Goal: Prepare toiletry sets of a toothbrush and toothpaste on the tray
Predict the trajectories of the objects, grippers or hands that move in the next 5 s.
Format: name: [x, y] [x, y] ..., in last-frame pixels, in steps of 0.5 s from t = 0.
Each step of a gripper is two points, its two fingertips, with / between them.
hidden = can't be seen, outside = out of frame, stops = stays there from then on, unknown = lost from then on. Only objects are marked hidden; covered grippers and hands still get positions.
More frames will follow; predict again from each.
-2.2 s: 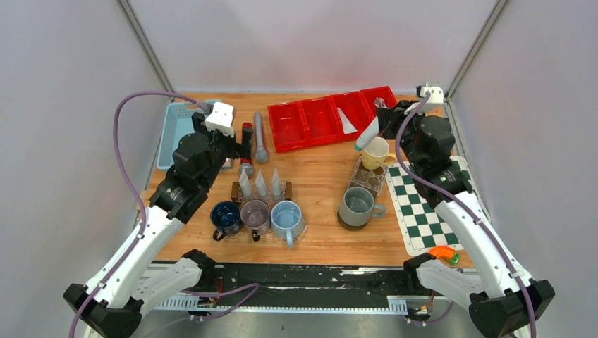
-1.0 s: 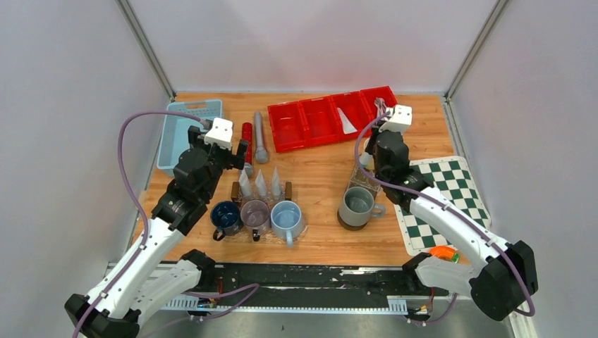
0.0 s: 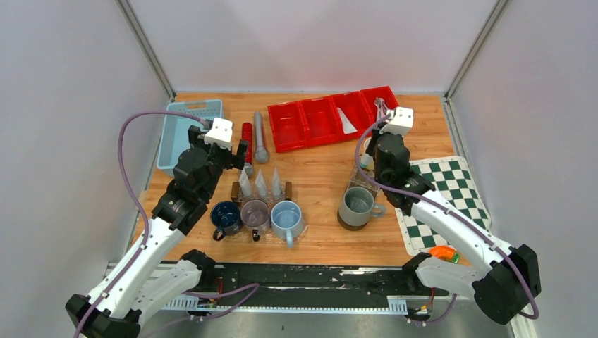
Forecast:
robot's right gripper: [377, 131]/[377, 131] [376, 135]/[377, 135] [372, 139]/[373, 139] [369, 146]/[370, 146] [366, 146]/[372, 146] [358, 135]/[384, 136] [359, 93]/[385, 92] [356, 104]/[372, 104] [348, 118]/[359, 118] [344, 121]/[354, 121] [344, 127]/[350, 127]

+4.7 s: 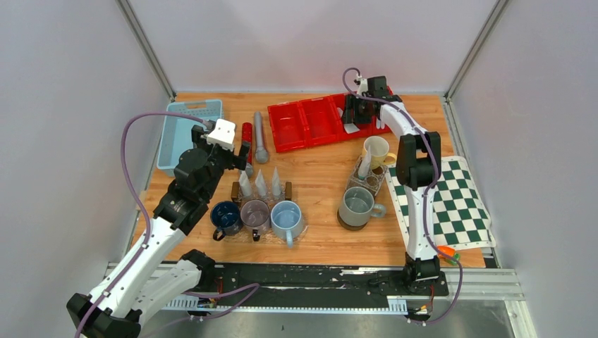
white toothpaste tube with red cap: [348, 120] [348, 120] [355, 99] [336, 109] [311, 131] [300, 145] [298, 145] [296, 145] [293, 144] [286, 133] [285, 122]
robot's left gripper: [215, 131]/[245, 141] [215, 131]/[245, 141] [214, 131]/[244, 141] [225, 132]/[254, 142] [247, 129]/[272, 136] [259, 125]/[279, 128] [271, 127]/[283, 128] [280, 130]/[284, 129] [277, 132]/[280, 131] [262, 122]/[264, 120] [265, 115]/[265, 112]
robot's right gripper: [342, 123]/[352, 123] [346, 127]/[350, 127] [356, 108]/[361, 108] [344, 114]/[349, 113] [315, 145]/[319, 141] [307, 156]/[310, 151] [305, 155]/[308, 150] [303, 152]/[306, 147] [299, 153]/[311, 137] [307, 128]/[326, 123] [303, 112]/[314, 114]

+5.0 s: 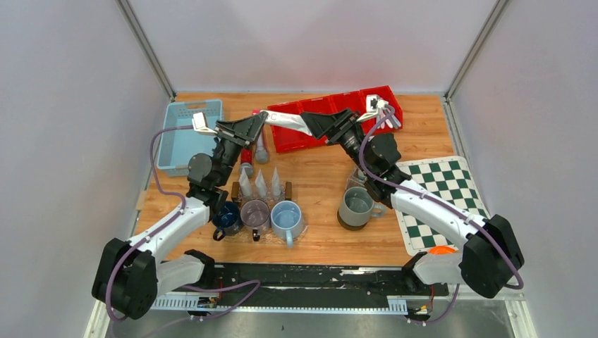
white toothpaste tube with red cap: [285, 121] [288, 120] [291, 119] [292, 120] [291, 116] [293, 116] [294, 116] [297, 117] [299, 117] [311, 118] [340, 134]
robot's left gripper: [265, 114]/[265, 112] [274, 113]/[273, 110] [276, 117]/[274, 114] [274, 119]/[271, 116] [270, 116]/[267, 113] [271, 116]/[268, 113] [273, 116]/[270, 113] [275, 117]/[272, 114] [276, 117]/[272, 114] [275, 124]/[266, 118] [270, 136]/[266, 129]
robot's right gripper: [303, 112]/[313, 114] [307, 107]/[309, 108] [312, 110]/[313, 110] [315, 111]/[323, 110] [310, 114]/[315, 114] [309, 116]/[310, 116] [313, 114]/[316, 114] [308, 112]/[312, 112] [311, 112]/[311, 112] [324, 114]/[325, 114] [350, 125]/[351, 125]

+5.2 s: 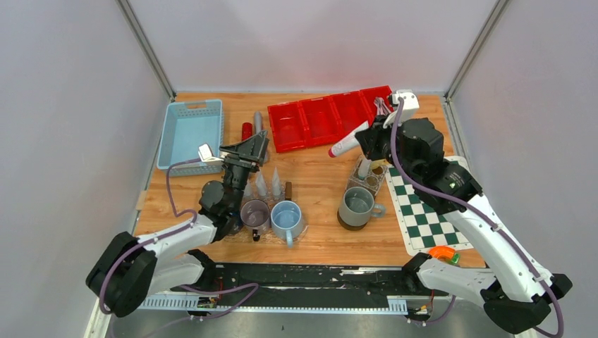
white toothpaste tube with red cap: [349, 140] [361, 155] [363, 159] hidden hidden hidden [362, 170] stops
robot's left gripper: [266, 137]/[264, 130] [238, 121]/[259, 118] [209, 123]/[241, 128] [203, 129]/[235, 134] stops
robot's right gripper: [359, 133]/[360, 133] [368, 145]/[369, 145] [368, 149]/[369, 149] [364, 156]/[365, 156] [363, 161]/[364, 161] [362, 166]/[364, 165] [358, 152]/[367, 150] [372, 111]/[384, 111] [387, 106]/[397, 107] [383, 115]/[390, 115] [383, 115]/[384, 115]

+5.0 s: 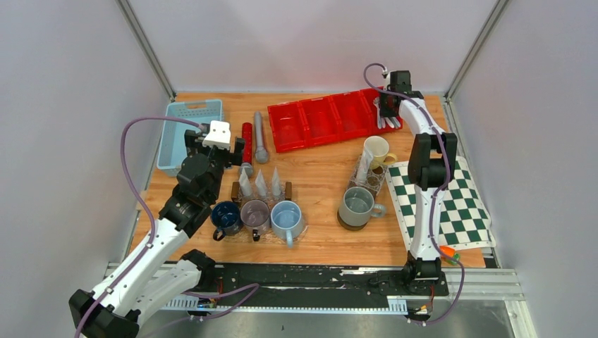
pink toothbrush: [382, 114] [382, 114] [384, 114] [386, 112] hidden hidden [361, 90] [312, 104] [286, 116] [279, 127] [271, 138]
robot's left gripper: [203, 132]/[235, 137] [203, 131]/[235, 136] [205, 131]/[236, 136] [208, 131]/[239, 137] [209, 131]/[239, 137] [210, 131]/[241, 137] [213, 119]/[244, 123] [226, 121]/[254, 124] [239, 126]/[259, 125] [235, 123]/[248, 119] [246, 120]/[253, 117]
robot's right gripper: [383, 115]/[384, 115] [382, 114]/[384, 114] [385, 114]/[389, 113] [383, 116]/[385, 116] [385, 114]/[387, 114] [389, 104]/[391, 104] [368, 94]/[370, 93] [316, 114]/[318, 112] [286, 141]/[288, 138] [279, 146]/[281, 144] [279, 148]/[280, 146]

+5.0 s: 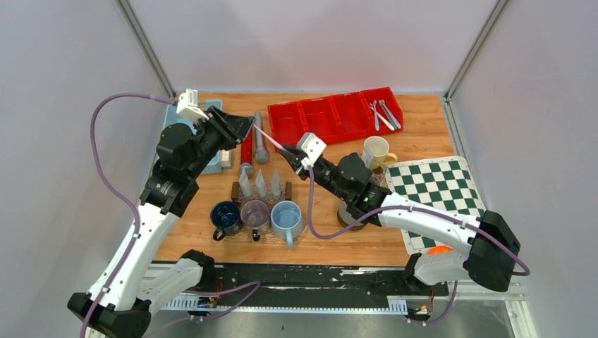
pink toothbrush: [271, 139] [271, 139] [240, 150] [202, 187] [211, 205] [216, 211] stops
robot's left gripper: [247, 120]/[253, 117] [253, 119]/[253, 119] [216, 127]/[216, 127] [183, 169]/[183, 169] [194, 190]/[194, 190] [192, 202]/[202, 194] [171, 199]/[192, 185] [164, 179]/[192, 168] [201, 153]/[228, 148] [213, 145]/[240, 141] [218, 145]/[244, 141]
robot's right gripper: [279, 148]/[280, 146] [278, 150]/[280, 147] [269, 163]/[287, 139] [273, 156]/[296, 132] [279, 150]/[304, 127] [286, 146]/[312, 124] [325, 97]/[355, 85] [376, 96]/[399, 96] [387, 113]/[401, 114] [384, 120]/[391, 120] [381, 124]/[384, 124]

